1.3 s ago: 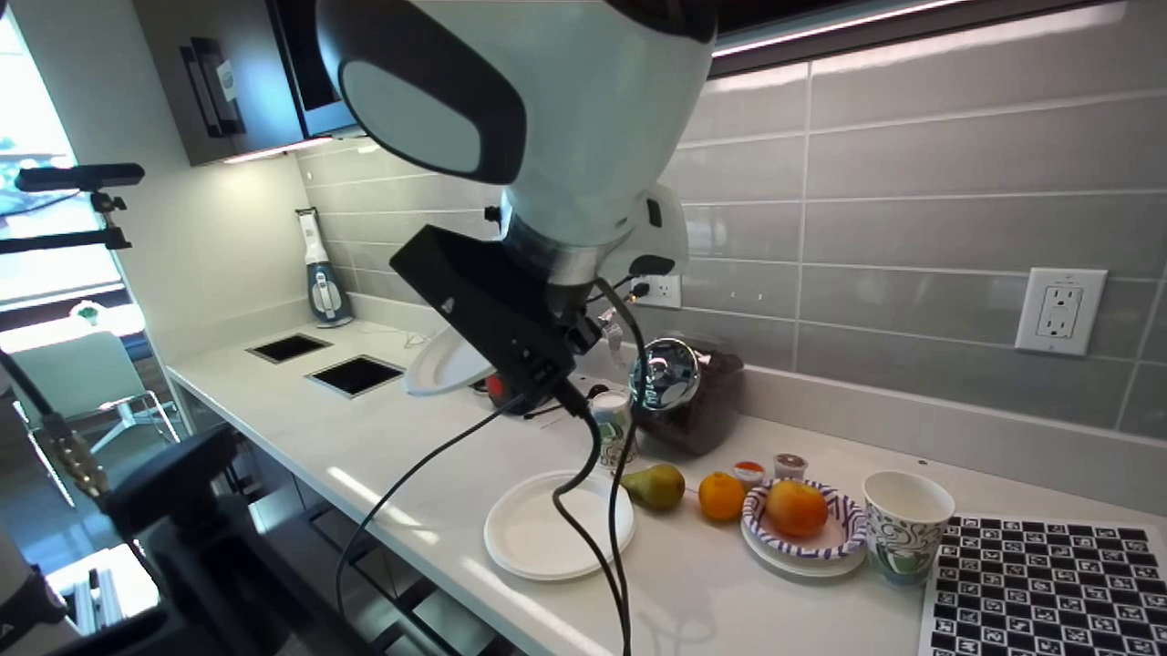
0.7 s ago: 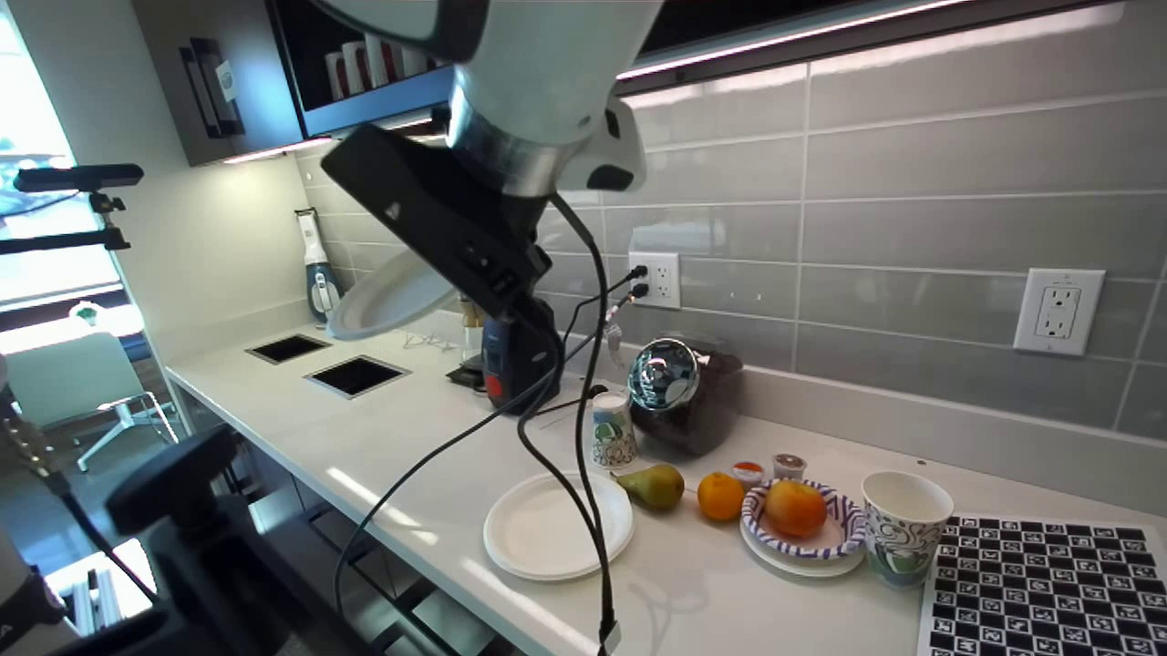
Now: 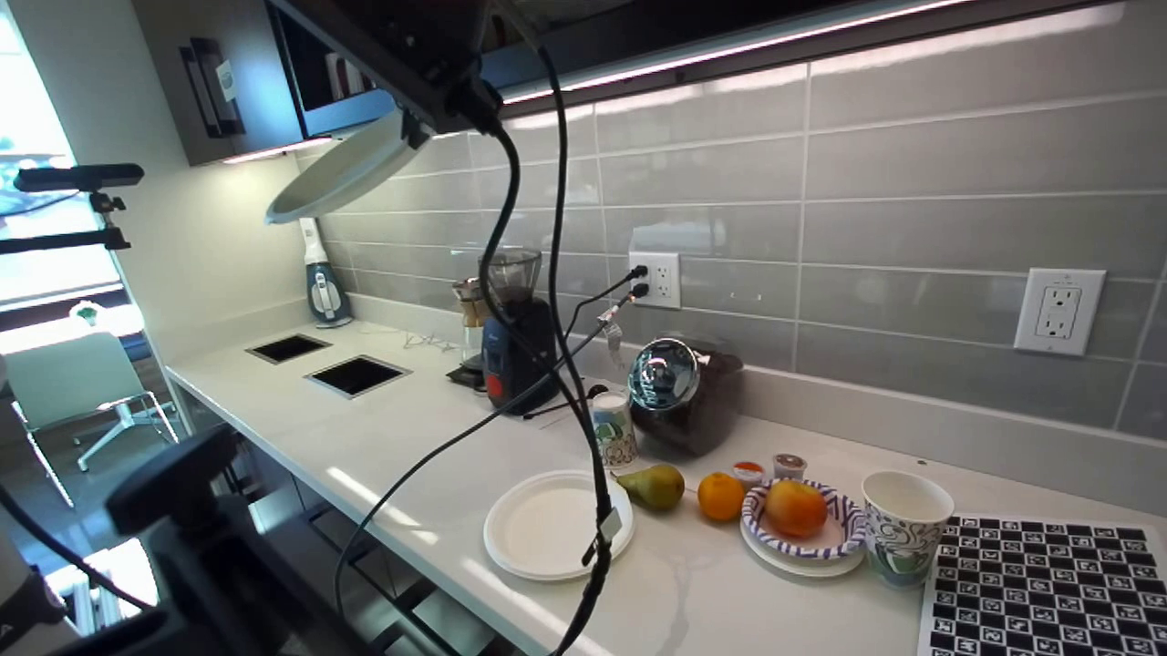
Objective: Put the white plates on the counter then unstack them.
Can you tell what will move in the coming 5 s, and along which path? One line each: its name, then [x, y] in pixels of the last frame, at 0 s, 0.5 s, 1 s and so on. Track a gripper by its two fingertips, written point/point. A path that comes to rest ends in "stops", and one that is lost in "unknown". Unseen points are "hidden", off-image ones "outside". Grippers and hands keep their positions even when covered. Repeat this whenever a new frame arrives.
white paper plate: [346, 168] [376, 81] [430, 16] [439, 11] [422, 3] hidden hidden [546, 6] [552, 15] [552, 24] [552, 26]
gripper: [415, 145]/[413, 144] [435, 64]/[433, 63] outside outside outside outside outside outside [590, 9]/outside outside outside

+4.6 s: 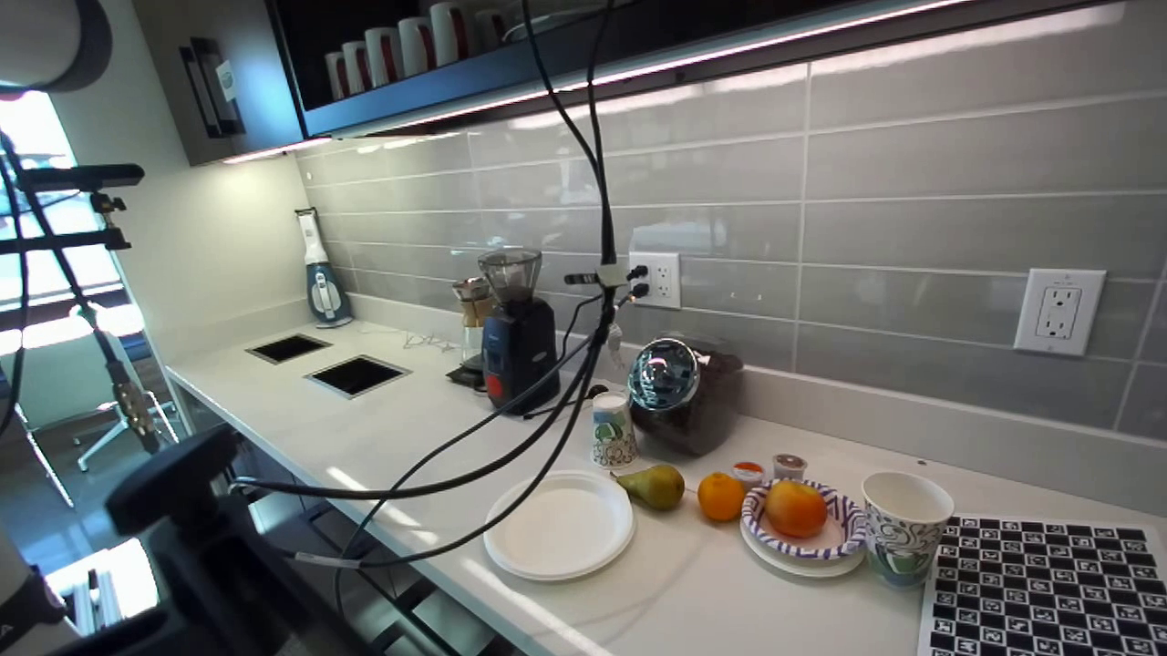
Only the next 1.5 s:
gripper: outside outside [513, 22]/outside [545, 68]/[444, 50]

